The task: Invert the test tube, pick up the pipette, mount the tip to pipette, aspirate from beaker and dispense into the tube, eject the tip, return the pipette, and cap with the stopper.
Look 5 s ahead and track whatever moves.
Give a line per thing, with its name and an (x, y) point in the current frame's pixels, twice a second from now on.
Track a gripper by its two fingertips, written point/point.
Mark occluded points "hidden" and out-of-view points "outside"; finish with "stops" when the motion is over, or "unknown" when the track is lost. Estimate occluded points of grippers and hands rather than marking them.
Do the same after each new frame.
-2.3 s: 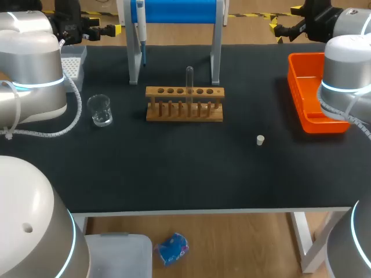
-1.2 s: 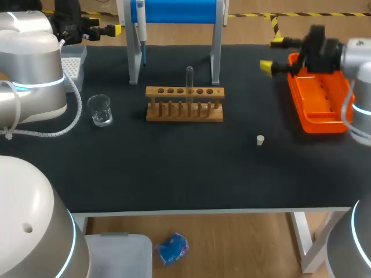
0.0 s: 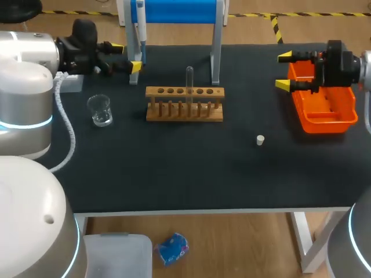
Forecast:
robot's left gripper: (124, 49)/(140, 63) (131, 52)/(144, 71) (133, 66)/(144, 85) stops
robot's right gripper: (274, 82)/(275, 60) (274, 82)/(275, 60) (273, 82)/(275, 60) (245, 79)/(242, 55) (219, 86)/(213, 65) (219, 87)/(213, 66) (203, 89)/(197, 70) (188, 89)/(183, 71) (185, 90)/(181, 76) (182, 83)/(181, 79) (182, 80)/(181, 76)

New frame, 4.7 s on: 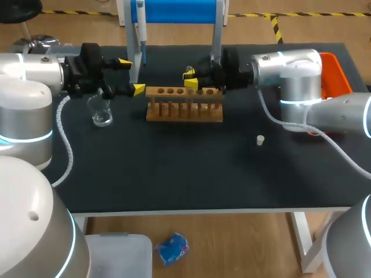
clear glass test tube: (190, 90) (190, 87) (190, 82) (191, 79) (192, 73) (193, 67) (195, 63) (196, 59) stops
robot's right gripper: (182, 82)/(181, 78) (182, 78)/(181, 74) (183, 73)/(182, 68) (184, 69)/(183, 65) (185, 65)/(183, 60) (186, 56)/(185, 51) (187, 54)/(186, 50) (188, 39)/(187, 37) (189, 37)/(189, 38) (188, 37)/(188, 41) (190, 49)/(190, 55)

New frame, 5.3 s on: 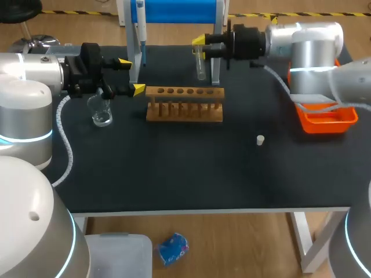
robot's left gripper: (132, 66)/(144, 85) (132, 66)/(144, 85) (132, 66)/(144, 85) (132, 66)/(144, 85) (132, 66)/(144, 85) (135, 61)/(145, 85) (131, 60)/(140, 88) (143, 56)/(150, 88) (146, 54)/(152, 84) (151, 59)/(155, 84) (183, 54)/(179, 79)
robot's right gripper: (190, 44)/(190, 50) (189, 45)/(188, 51) (188, 39)/(188, 45) (187, 34)/(186, 40) stops

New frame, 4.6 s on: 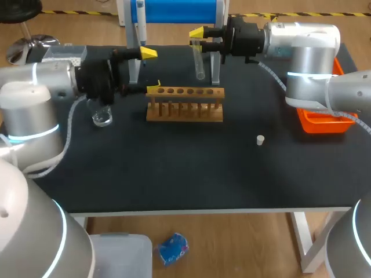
robot's left gripper: (157, 57)/(159, 83) (186, 53)/(183, 79) (205, 56)/(201, 82) (214, 58)/(209, 83) (214, 63)/(211, 74) (211, 66)/(210, 72) stops
robot's right gripper: (187, 35)/(187, 42) (187, 35)/(187, 42) (187, 35)/(187, 42) (187, 35)/(187, 42) (187, 35)/(187, 42) (187, 35)/(187, 42) (188, 25)/(186, 51) (200, 23)/(198, 45) (218, 34)/(216, 42) (215, 53)/(216, 45) (226, 79)/(224, 58)

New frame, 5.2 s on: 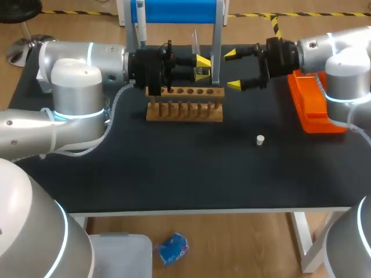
clear glass test tube: (198, 56) (198, 56) (198, 56) (192, 56) (198, 46) (195, 45) (187, 44) (189, 50) (185, 48) (184, 46) (187, 47)
robot's left gripper: (211, 67)/(210, 73) (211, 67)/(210, 73) (211, 67)/(210, 73) (207, 62)/(206, 69) (211, 42)/(210, 50) (210, 41)/(210, 49) (202, 28)/(202, 35) (201, 28)/(202, 34) (197, 22)/(198, 27) (194, 21)/(196, 25) (198, 21)/(200, 25)

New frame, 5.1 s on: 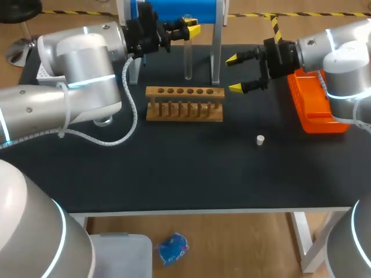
clear glass test tube: (188, 47) (189, 55) (189, 61) (190, 65) (188, 67) (189, 70) (189, 72) (189, 74) (189, 77) (189, 79) (190, 81)
robot's left gripper: (198, 22)/(200, 26) (198, 34)/(199, 38) (199, 36)/(200, 40) (199, 41)/(200, 44) (196, 43)/(198, 47) (196, 46)/(198, 50) (198, 51)/(199, 54) (199, 54)/(200, 58) (198, 57)/(199, 60) (198, 59)/(199, 63) (199, 61)/(201, 66)

